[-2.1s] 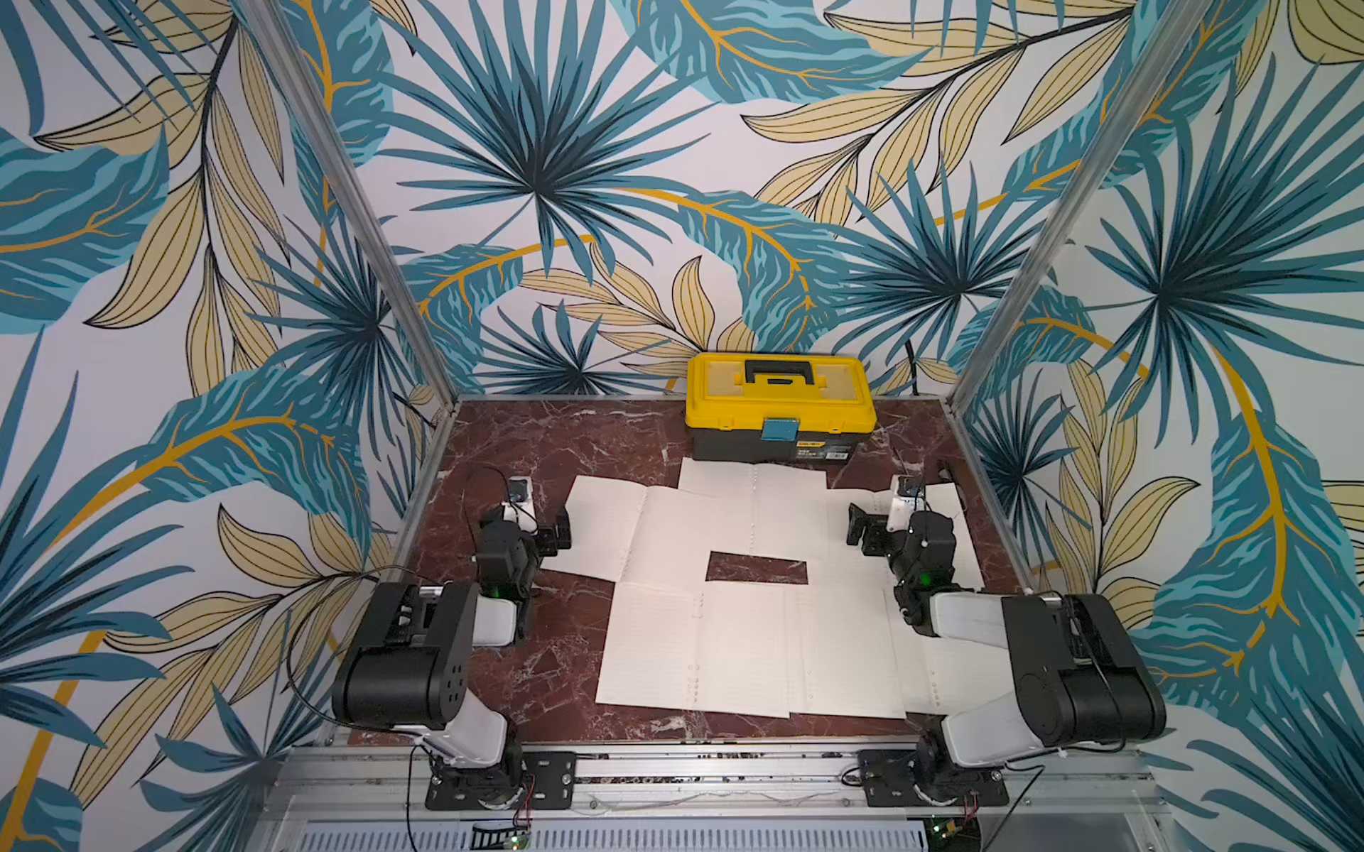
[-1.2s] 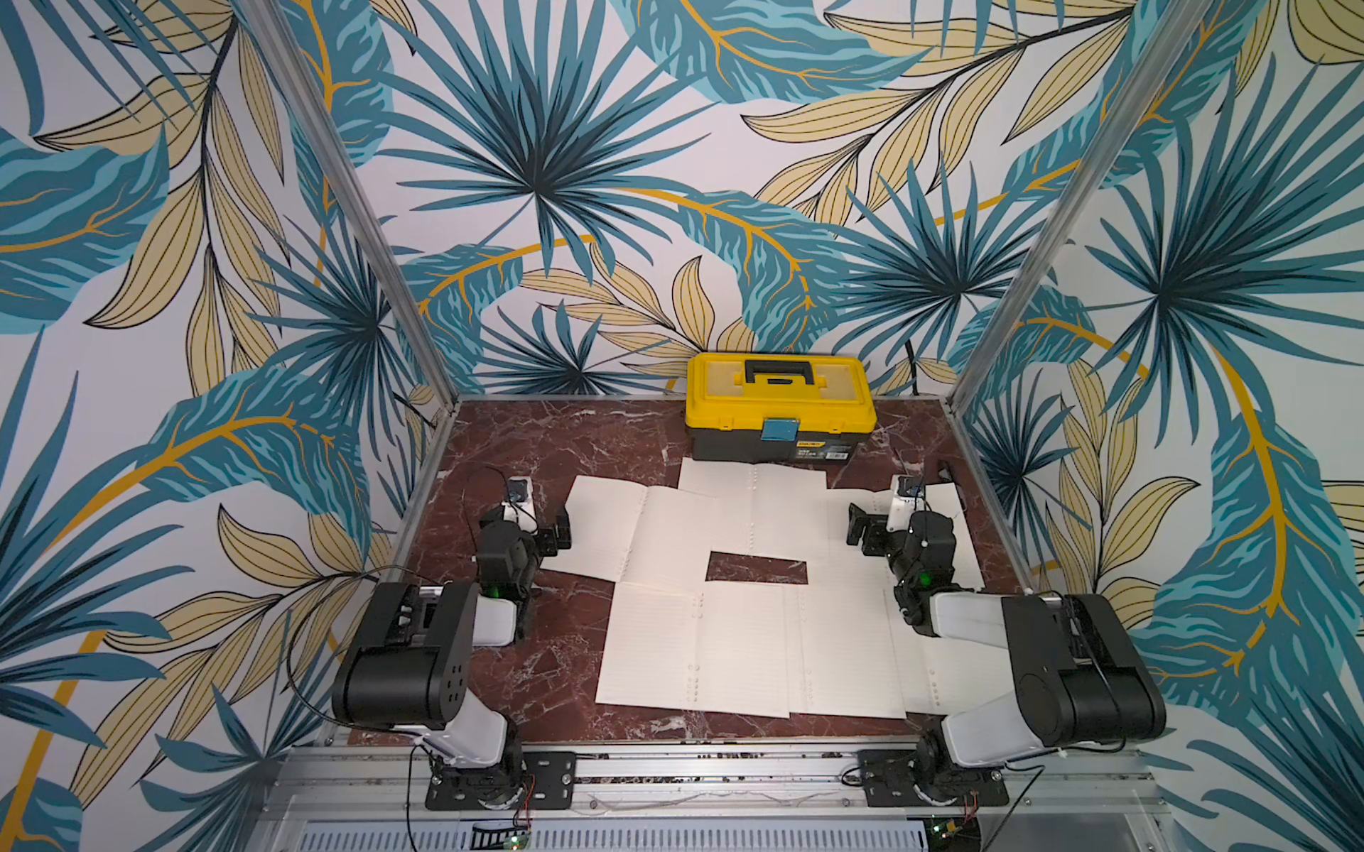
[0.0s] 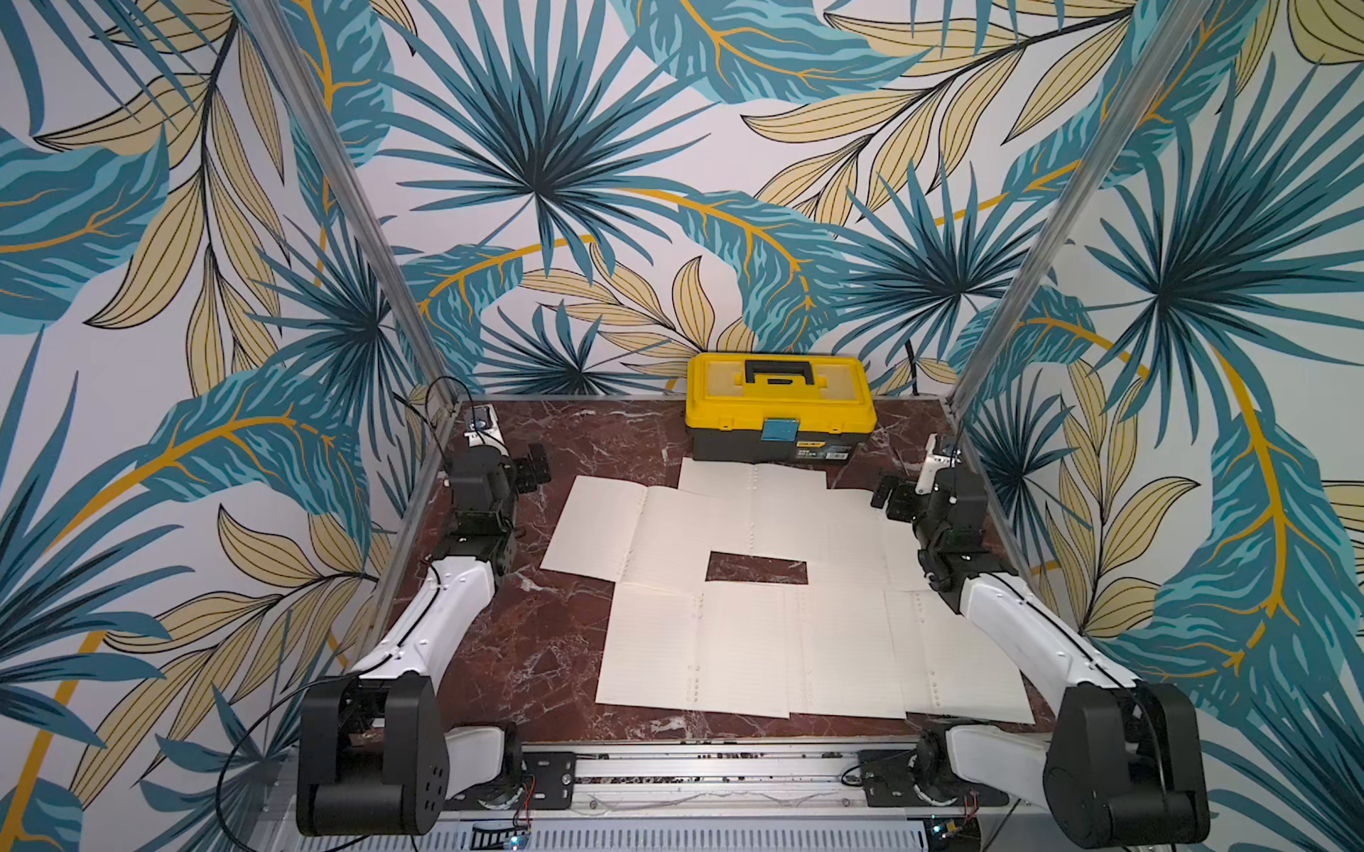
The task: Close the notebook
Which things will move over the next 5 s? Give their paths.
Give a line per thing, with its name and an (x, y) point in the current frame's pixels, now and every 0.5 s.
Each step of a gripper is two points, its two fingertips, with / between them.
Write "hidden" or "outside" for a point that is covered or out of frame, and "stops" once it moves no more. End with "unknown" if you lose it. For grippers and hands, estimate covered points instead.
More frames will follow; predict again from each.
robot's left gripper: (471, 448)/(529, 437) (430, 450)/(490, 426) (477, 476)/(534, 458) (510, 493)/(562, 477) (527, 516)/(573, 500) (539, 525)/(578, 511) (546, 526)/(582, 512) (549, 530)/(584, 517) (554, 528)/(587, 516) (566, 527)/(596, 514) (585, 528)/(610, 512)
robot's right gripper: (885, 469)/(940, 479) (928, 474)/(986, 500) (878, 487)/(931, 509) (765, 507)/(810, 522) (695, 530)/(727, 538) (690, 538)/(715, 544) (691, 548)/(715, 554) (690, 552)/(713, 557) (684, 554)/(707, 559) stops

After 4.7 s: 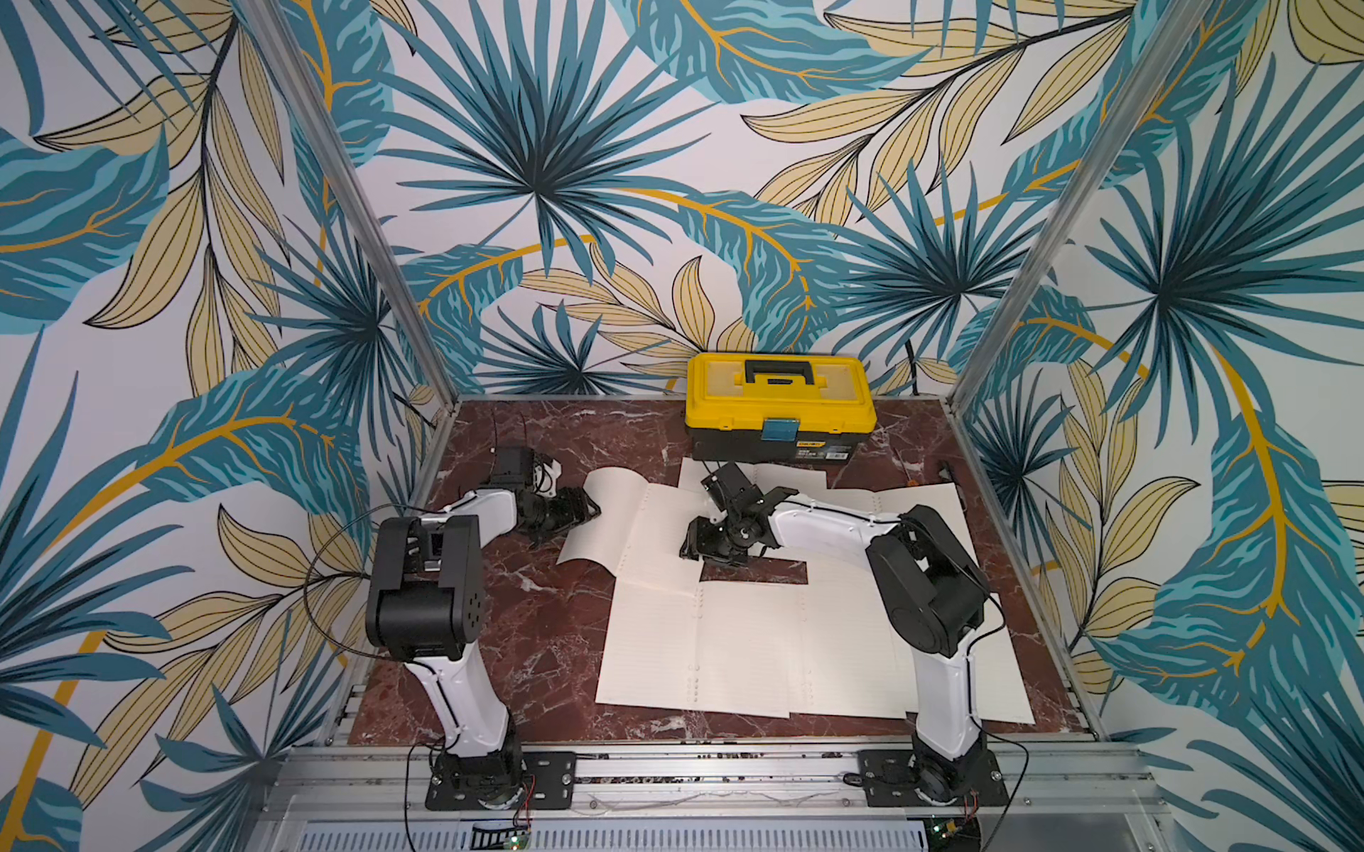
robot's left gripper: (572, 526)/(600, 512) (592, 530)/(615, 514) (603, 516)/(622, 501) (625, 515)/(641, 502) (631, 509)/(649, 499) (638, 501)/(657, 494) (640, 501)/(659, 495) (638, 524)/(659, 514) (640, 529)/(662, 520) (623, 529)/(652, 519) (621, 530)/(650, 522)
robot's right gripper: (681, 554)/(703, 559) (678, 556)/(701, 561) (677, 557)/(700, 562) (675, 558)/(698, 563) (683, 556)/(708, 560) (687, 543)/(715, 548) (694, 543)/(715, 547) (676, 534)/(682, 536) (681, 555)/(686, 556) stops

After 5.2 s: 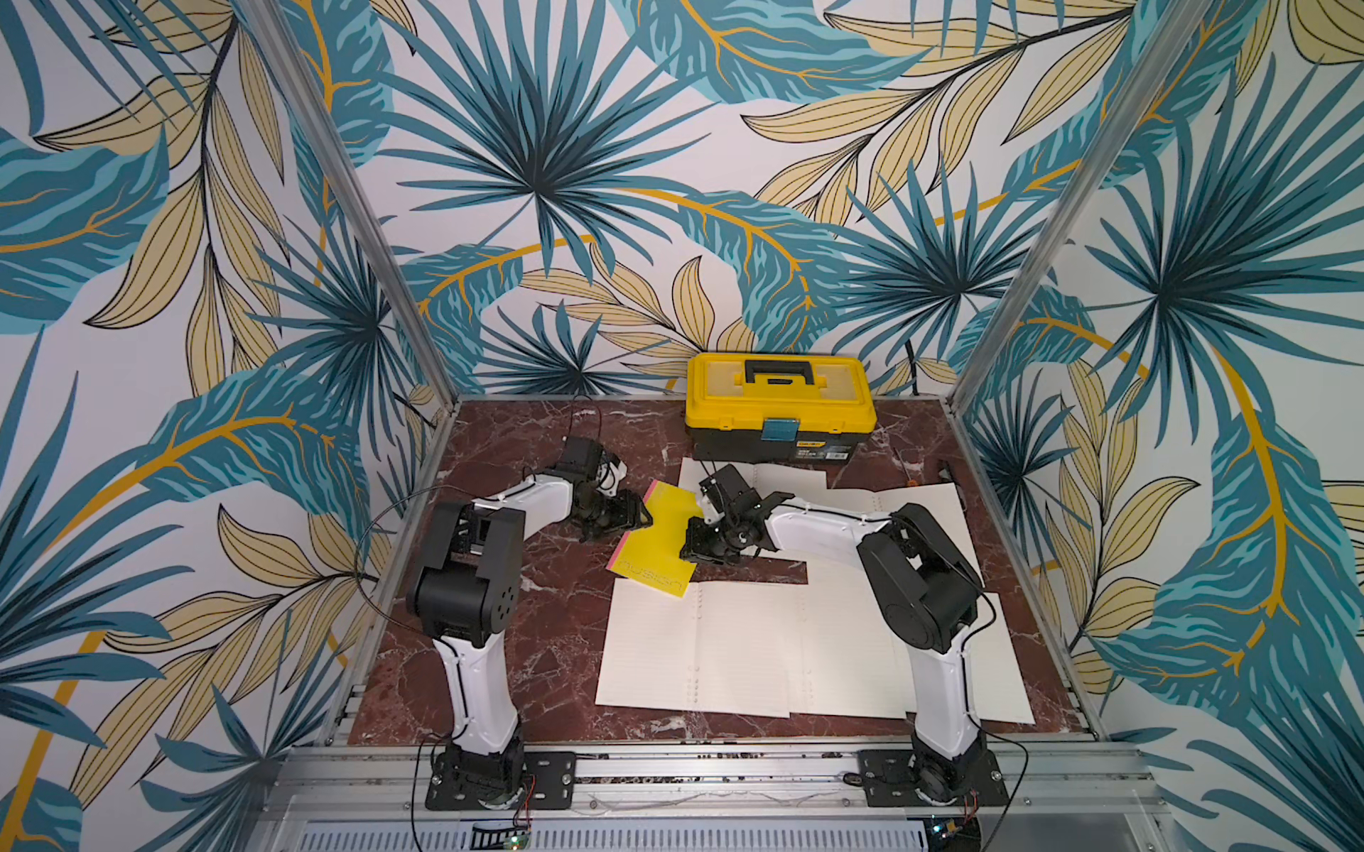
robot's right gripper: (682, 555)/(687, 557) (681, 556)/(686, 557) (679, 557)/(684, 558) (675, 556)/(685, 559) (689, 555)/(704, 559) (699, 561)/(715, 564) (702, 566)/(713, 568) (694, 559)/(702, 560) (678, 549)/(686, 551) stops

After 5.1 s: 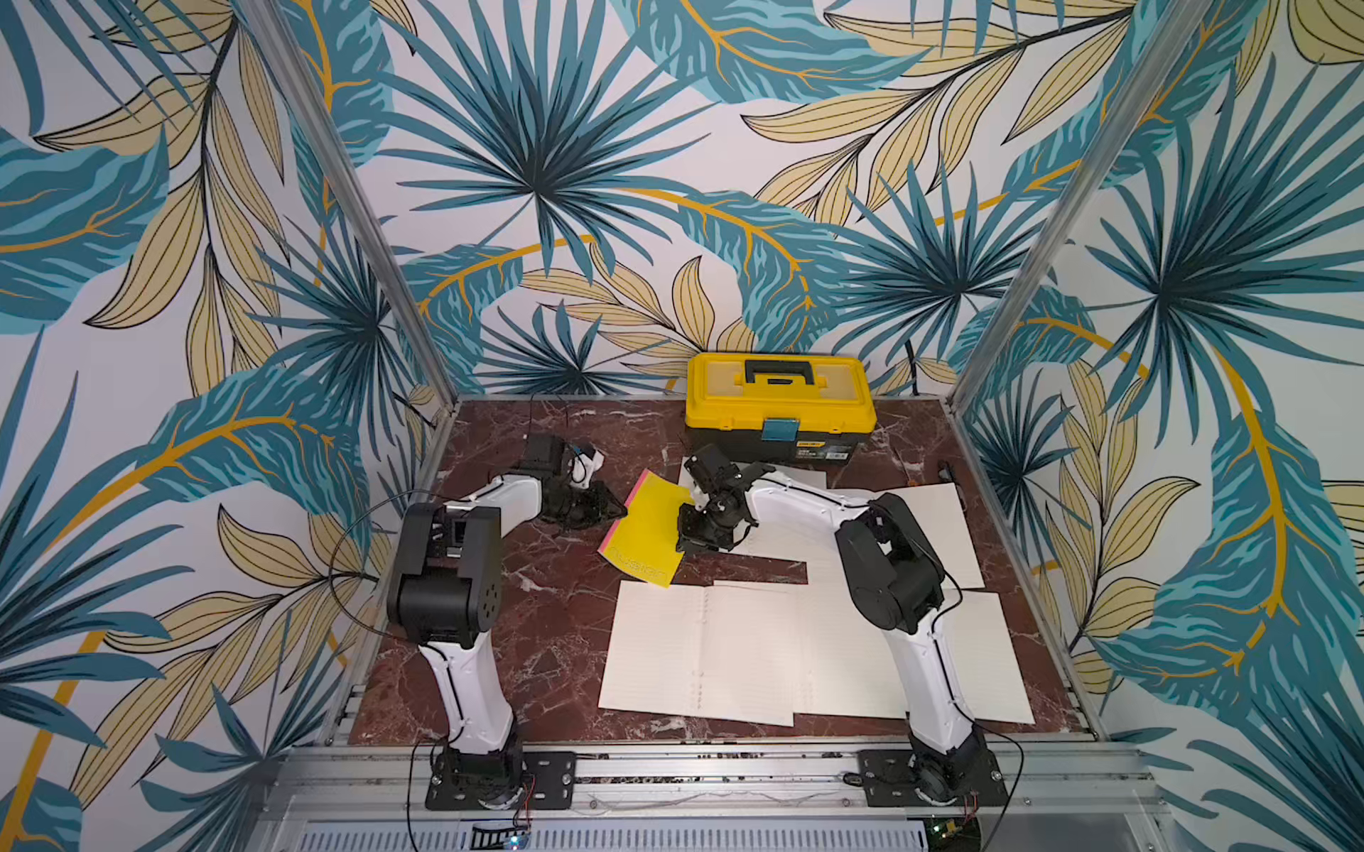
yellow notebook with pink spine: (650, 528) (638, 526) (632, 519) (613, 505) (590, 489) (568, 476) (545, 469) (522, 462) stops
robot's left gripper: (621, 515)/(629, 512) (625, 529)/(634, 526) (619, 526)/(621, 525) (599, 489)/(602, 488) (572, 487)/(574, 486) (550, 476)/(552, 475) (515, 465)/(519, 463) (504, 464)/(507, 462) (488, 464)/(492, 462) (478, 467)/(493, 459) (456, 444)/(476, 434)
robot's right gripper: (676, 549)/(683, 551) (660, 546)/(668, 548) (653, 543)/(663, 546) (657, 528)/(669, 530) (683, 527)/(695, 529) (693, 529)/(706, 531) (697, 537)/(709, 540) stops

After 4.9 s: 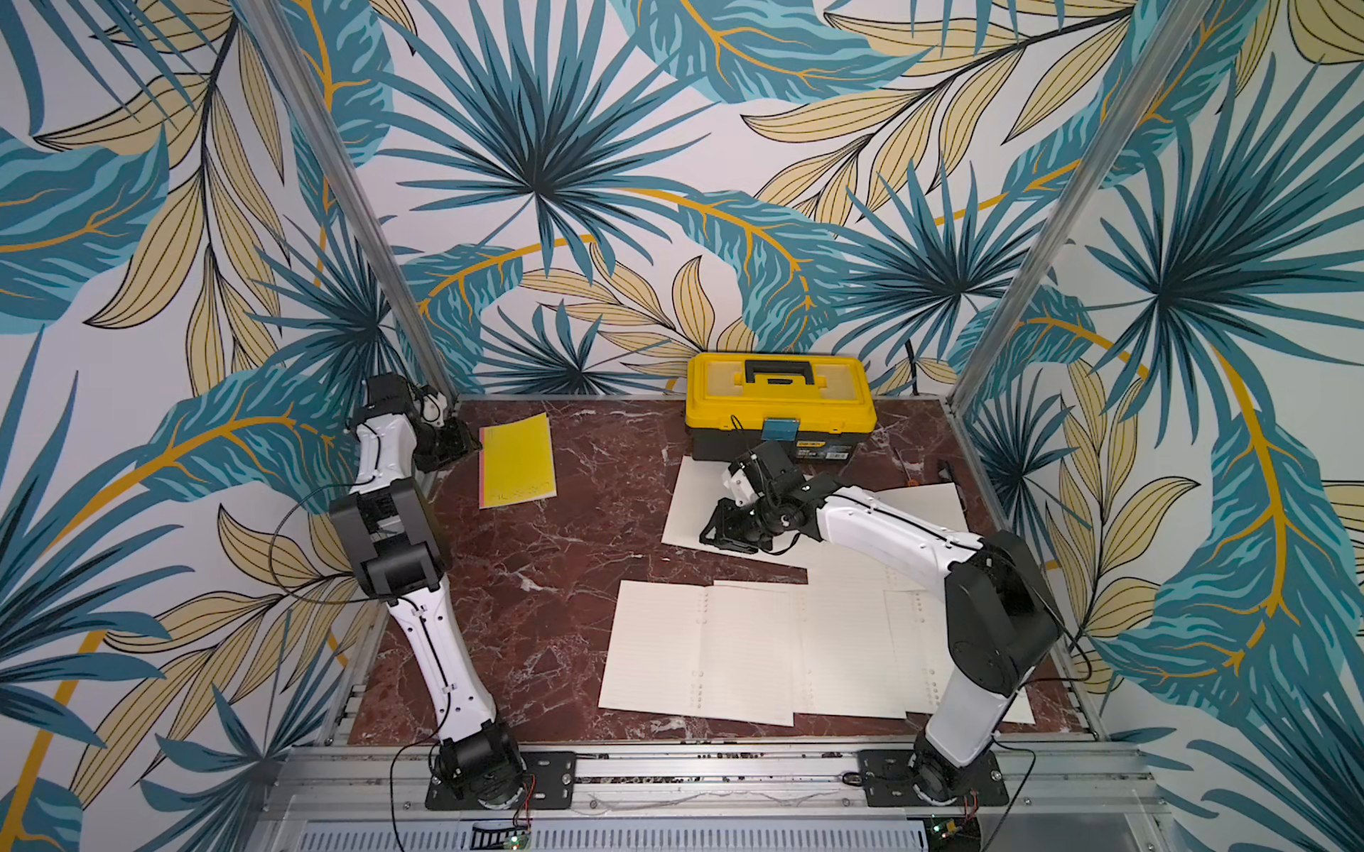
robot's left gripper: (460, 453)/(479, 444) (496, 461)/(516, 451) (578, 489)/(599, 480) (620, 546)/(643, 539) (610, 596)/(635, 588) (603, 620)/(628, 611) (599, 631)/(625, 623) stops
robot's right gripper: (701, 538)/(714, 542) (716, 547)/(729, 550) (752, 536)/(768, 541) (767, 572)/(793, 580) (774, 619)/(802, 626) (773, 634)/(796, 640) (770, 638)/(790, 644) (764, 641)/(784, 646) (756, 639)/(775, 644) (746, 636)/(765, 641) (740, 636)/(759, 640)

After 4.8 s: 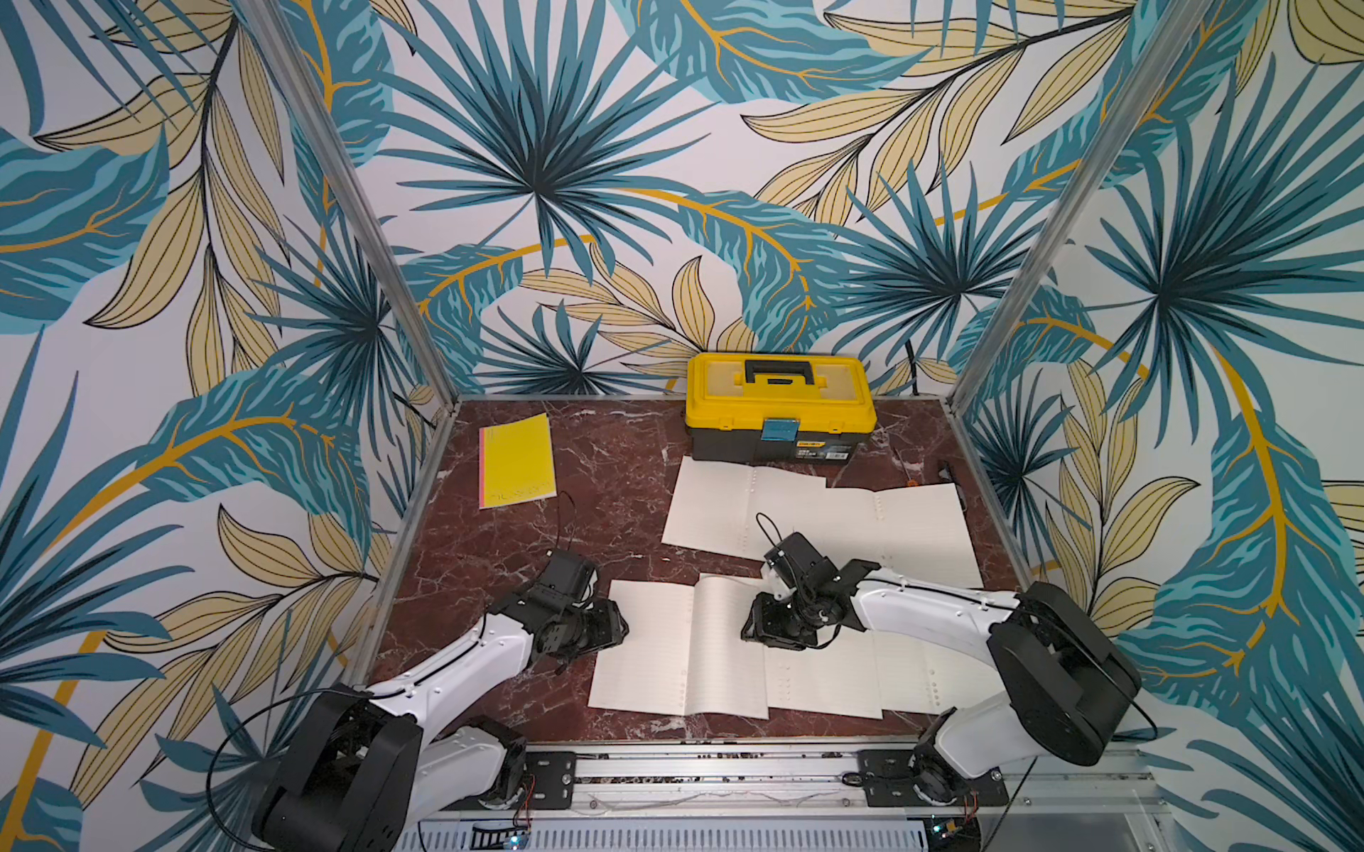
yellow notebook with pink spine: (682, 650) (675, 646) (663, 644) (652, 643) (648, 641) (656, 643) (651, 644) stops
robot's left gripper: (603, 639)/(628, 631) (603, 639)/(628, 631) (603, 640)/(629, 632) (604, 643)/(630, 635) (589, 644)/(616, 635) (573, 639)/(602, 630) (568, 636)/(598, 627) (584, 614)/(611, 606) (615, 605)/(634, 601) (616, 625)/(634, 620) (609, 641)/(627, 635)
robot's right gripper: (742, 636)/(761, 640) (731, 633)/(750, 637) (702, 624)/(721, 628) (678, 620)/(697, 622) (669, 610)/(695, 613) (671, 604)/(699, 606) (693, 596)/(714, 596) (694, 619)/(703, 619) (684, 627)/(695, 628) (680, 628)/(695, 629) (675, 640)/(693, 640)

